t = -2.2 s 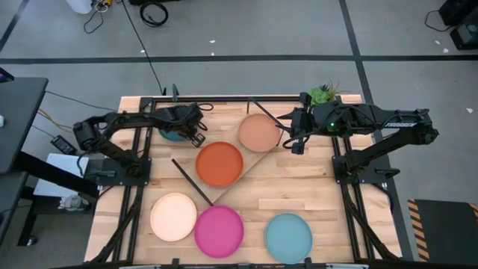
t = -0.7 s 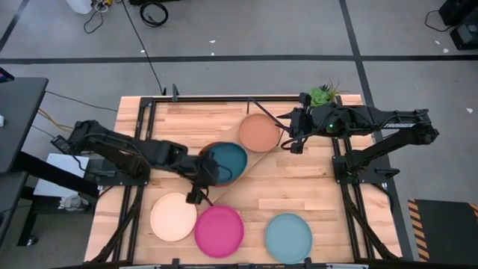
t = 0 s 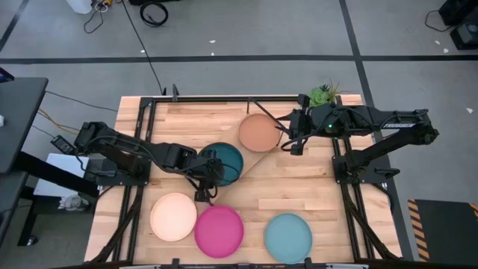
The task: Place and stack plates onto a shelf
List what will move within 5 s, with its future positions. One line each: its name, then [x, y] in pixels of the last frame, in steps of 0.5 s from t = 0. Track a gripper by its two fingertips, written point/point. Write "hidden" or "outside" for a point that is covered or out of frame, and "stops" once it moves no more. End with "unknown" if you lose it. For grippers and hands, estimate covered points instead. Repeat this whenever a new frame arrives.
cream plate: [173, 217] [173, 217] [173, 217] [173, 217] [173, 217] [173, 217] [173, 217] [172, 218] [168, 224] [183, 233] [218, 220]
robot's left gripper: [220, 178]/[219, 183] [227, 175]/[225, 181] [227, 199]/[224, 203] [213, 240]/[210, 244] [194, 255]/[194, 259] [186, 248]/[187, 251] [185, 238]/[186, 241] [181, 235]/[185, 242] [176, 246]/[176, 246] [174, 258]/[174, 258] [205, 249]/[205, 249]
robot's right gripper: [275, 127]/[276, 120] [269, 147]/[269, 141] [272, 171]/[272, 165] [273, 172]/[272, 166] [268, 170]/[267, 164] [263, 162]/[262, 156] [262, 159]/[261, 153] [262, 160]/[261, 154] [261, 160]/[261, 154] [261, 160]/[261, 154] [262, 155]/[262, 149]

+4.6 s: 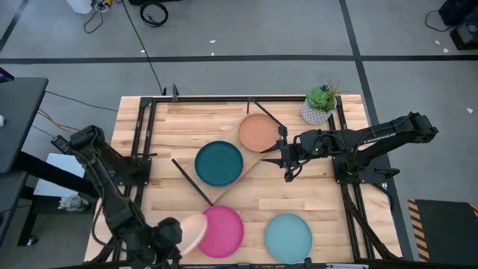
cream plate: [187, 235] [226, 217] [247, 170] [247, 150] [250, 136] [258, 131] [259, 129] [255, 131] [251, 132] stops
robot's left gripper: [180, 258]/[180, 259] [213, 240]/[212, 241] [235, 192]/[235, 193] [227, 161]/[227, 162] [234, 154]/[233, 154] [239, 143]/[239, 143] [245, 143]/[245, 143] [242, 144]/[241, 145] [239, 150]/[239, 150] [239, 147]/[238, 150] [249, 144]/[246, 149]
robot's right gripper: [261, 160]/[261, 154] [264, 156]/[264, 151] [278, 158]/[278, 153] [282, 152]/[282, 147] [280, 153]/[280, 147] stops

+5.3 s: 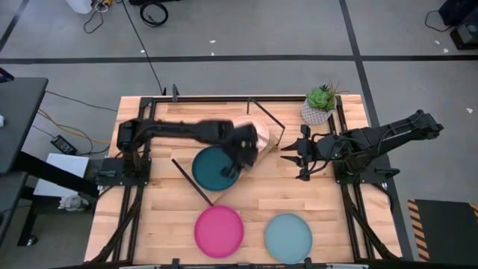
magenta plate: [219, 232] [219, 232] [219, 232] [219, 232] [219, 232] [219, 232] [220, 233] [229, 233] [242, 214] [232, 196] [222, 177]
robot's left gripper: [252, 165]/[249, 170] [244, 222]/[240, 226] [217, 250]/[215, 256] [216, 265]/outside [218, 252]/[217, 260] [217, 253]/[216, 262] [218, 252]/[217, 260] [222, 264]/[222, 265] [241, 237]/[241, 237] [247, 197]/[247, 198] [235, 189]/[236, 190]

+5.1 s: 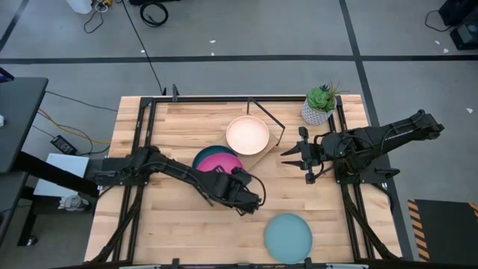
light blue plate: [288, 238] [288, 238] [288, 238] [289, 238] [292, 238] [295, 238] [294, 232] [285, 208] [282, 195] [271, 180] [260, 165]
robot's left gripper: [235, 188]/[236, 189] [237, 187]/[240, 194] [258, 228]/[255, 236] [251, 232]/[248, 240] [251, 225]/[248, 233] [251, 221]/[250, 230] [252, 219]/[250, 228] [257, 198]/[252, 206] [266, 185]/[259, 190] [265, 185]/[260, 187] [256, 182]/[253, 184]
robot's right gripper: [281, 162]/[281, 156] [280, 167]/[279, 161] [286, 185]/[284, 179] [294, 211]/[292, 206] [298, 219]/[297, 213] [299, 221]/[298, 215] [293, 210]/[293, 209] [284, 187]/[283, 186] [281, 173]/[280, 173] [278, 167]/[278, 167] [274, 155]/[274, 151]

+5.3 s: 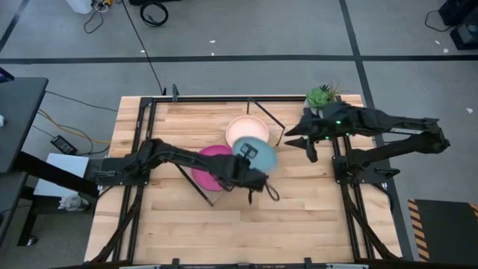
light blue plate: [254, 155] [250, 136] stops
robot's left gripper: [243, 162]/[242, 164] [241, 140]/[241, 142] [242, 141]/[241, 143] [243, 146]/[240, 157] [246, 150]/[244, 159] [241, 158]/[240, 166] [226, 156]/[224, 165] [201, 146]/[200, 155] [188, 148]/[188, 156] [186, 149]/[186, 157] [182, 154]/[182, 162]
robot's right gripper: [284, 144]/[283, 137] [289, 143]/[289, 135] [288, 145]/[288, 138] [288, 145]/[288, 138] [287, 149]/[287, 142] [293, 149]/[293, 142] [296, 152]/[295, 146] [296, 153]/[296, 147] stops

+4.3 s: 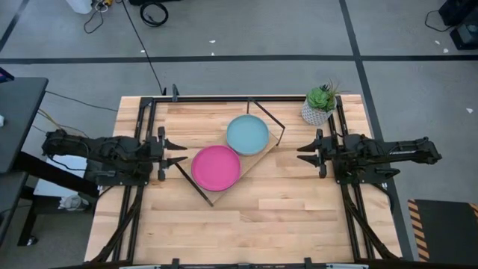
robot's right gripper: [297, 156]/[296, 150] [298, 156]/[297, 150] [299, 152]/[299, 146] [299, 151]/[299, 145] [301, 147]/[301, 140] [301, 148]/[301, 141] [294, 159]/[294, 153] stops

